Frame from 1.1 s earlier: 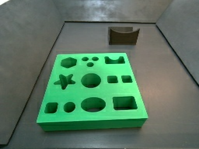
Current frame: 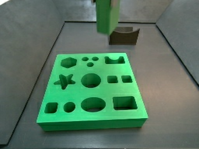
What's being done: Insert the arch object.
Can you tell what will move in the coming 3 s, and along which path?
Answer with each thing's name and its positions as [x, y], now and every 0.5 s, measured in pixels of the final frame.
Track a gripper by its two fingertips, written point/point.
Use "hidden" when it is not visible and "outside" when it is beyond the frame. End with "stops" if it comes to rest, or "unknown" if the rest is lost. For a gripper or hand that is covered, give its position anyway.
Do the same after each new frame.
green arch block: [108, 13] [108, 29] [107, 40] [111, 45] [114, 46] [116, 45] [117, 48]
robot gripper: [95, 2]/[113, 7] [95, 23]/[108, 29] [95, 34]/[104, 42] [101, 38]/[105, 47] [104, 39]/[107, 48] [106, 38]/[109, 47] [108, 41]/[110, 50]

